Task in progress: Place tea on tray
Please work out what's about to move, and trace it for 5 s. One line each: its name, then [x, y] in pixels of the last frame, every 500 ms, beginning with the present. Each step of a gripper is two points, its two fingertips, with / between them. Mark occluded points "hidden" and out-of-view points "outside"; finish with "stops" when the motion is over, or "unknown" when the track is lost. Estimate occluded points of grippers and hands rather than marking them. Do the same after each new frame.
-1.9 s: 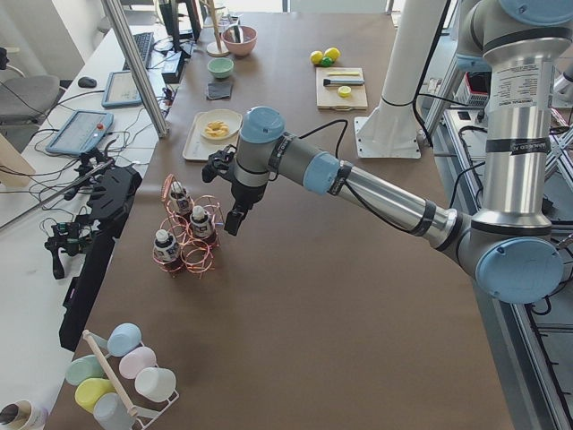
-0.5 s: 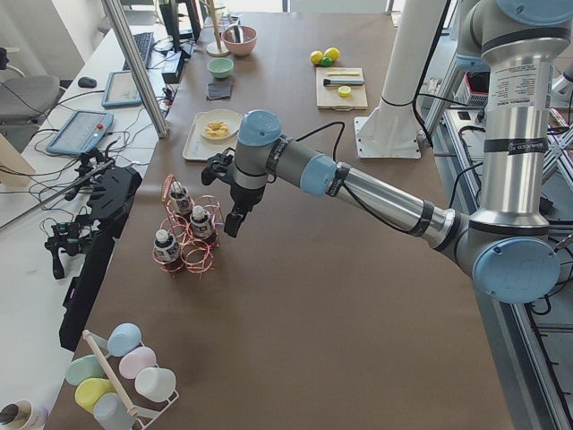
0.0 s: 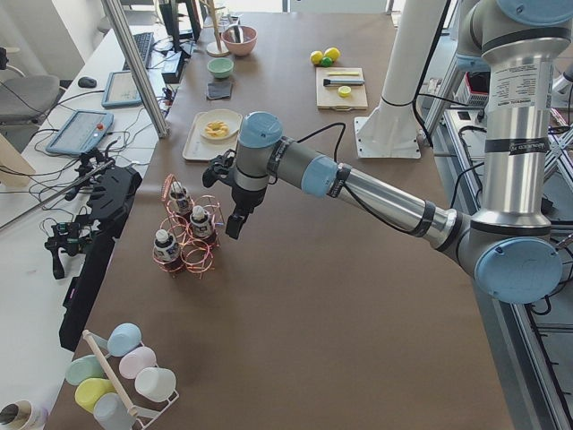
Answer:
tea bottle with white cap: [203, 227] [203, 227] [203, 227] [203, 227] [203, 227] [203, 227] [201, 225] [195, 220] [207, 183] [223, 138] [244, 119]
robot's left gripper: [234, 237]/[249, 214] [230, 233]/[243, 211] [207, 227]/[220, 208] [204, 226]/[213, 208] [203, 219]/[212, 204] [197, 220]/[206, 205] [195, 221]/[202, 209] [189, 214]/[194, 206] [179, 167]/[184, 158] [203, 117]/[206, 108] [241, 96]/[242, 88]

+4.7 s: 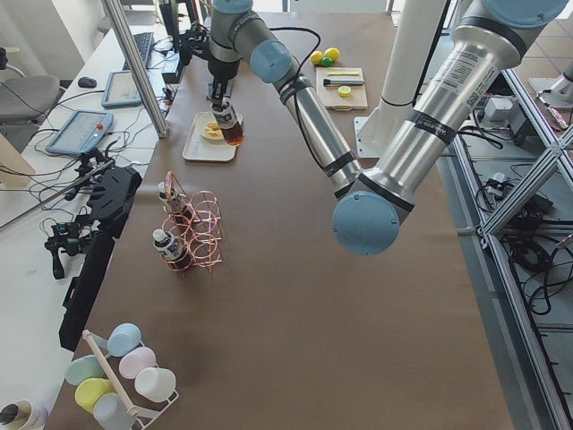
tea bottle with white cap: [228, 123] [251, 117] [272, 112] [281, 115] [289, 117] stops
robot's left gripper: [218, 107]/[220, 98] [250, 95]/[251, 87] [269, 98]/[270, 92] [282, 101]/[283, 96] [288, 104]/[288, 99] [290, 105]/[291, 100] [291, 107]/[292, 97] [279, 108]/[280, 93] [252, 133]/[259, 118] [232, 162]/[244, 146] [227, 173]/[240, 157]
robot's right gripper: [295, 4]/outside [294, 3]/outside [295, 5]/outside [295, 6]/outside [296, 6]/[290, 0] [297, 7]/[292, 1] [297, 7]/[292, 1] [286, 7]/[282, 2] [276, 23]/[276, 19] [282, 65]/[284, 58] [288, 88]/[290, 79]

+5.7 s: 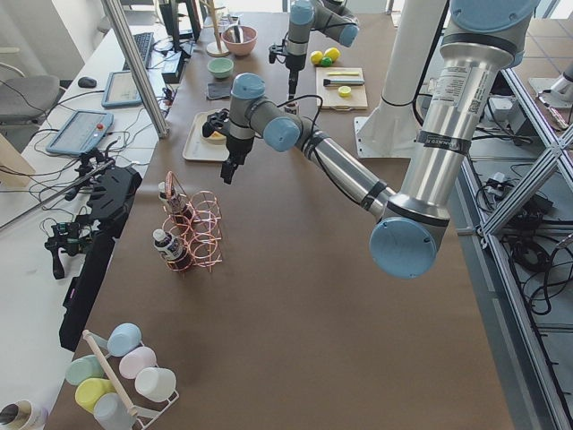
tea bottle with white cap: [291, 119] [279, 113] [267, 108] [251, 108] [230, 119] [213, 129] [213, 133] stops
robot's left gripper: [228, 183]/[240, 166] [228, 187]/[240, 169] [229, 194]/[242, 176] [233, 235]/[246, 213] [250, 268]/[259, 241] [251, 274]/[260, 245] [252, 276]/[260, 247] [255, 281]/[263, 251] [259, 277]/[265, 245] [262, 271]/[268, 239] [261, 269]/[268, 238]
robot's right gripper: [287, 100]/[288, 92] [287, 100]/[288, 95] [275, 91]/[275, 87] [239, 90]/[240, 86] [206, 96]/[207, 92] [205, 107]/[206, 102] [205, 112]/[207, 107] [204, 113]/[206, 105] [211, 97]/[214, 86] [232, 65]/[232, 56] [253, 30]/[250, 23]

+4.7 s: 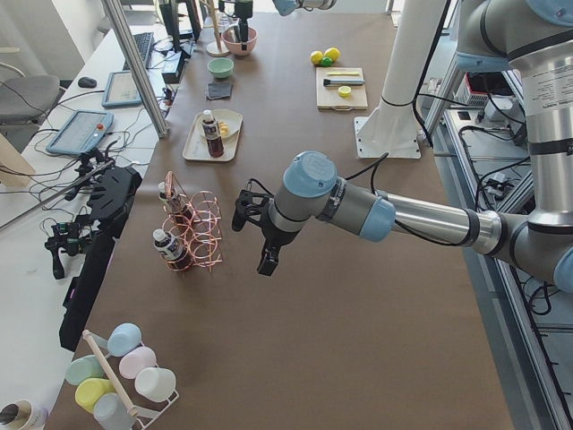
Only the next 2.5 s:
robot's left gripper: [261, 270]/[268, 238] [262, 269]/[269, 237] [261, 261]/[270, 232] [258, 254]/[268, 226] [259, 258]/[269, 230] [259, 260]/[269, 232]
robot's right gripper: [240, 52]/[239, 44] [258, 22]/[254, 15] [270, 4]/outside outside stops

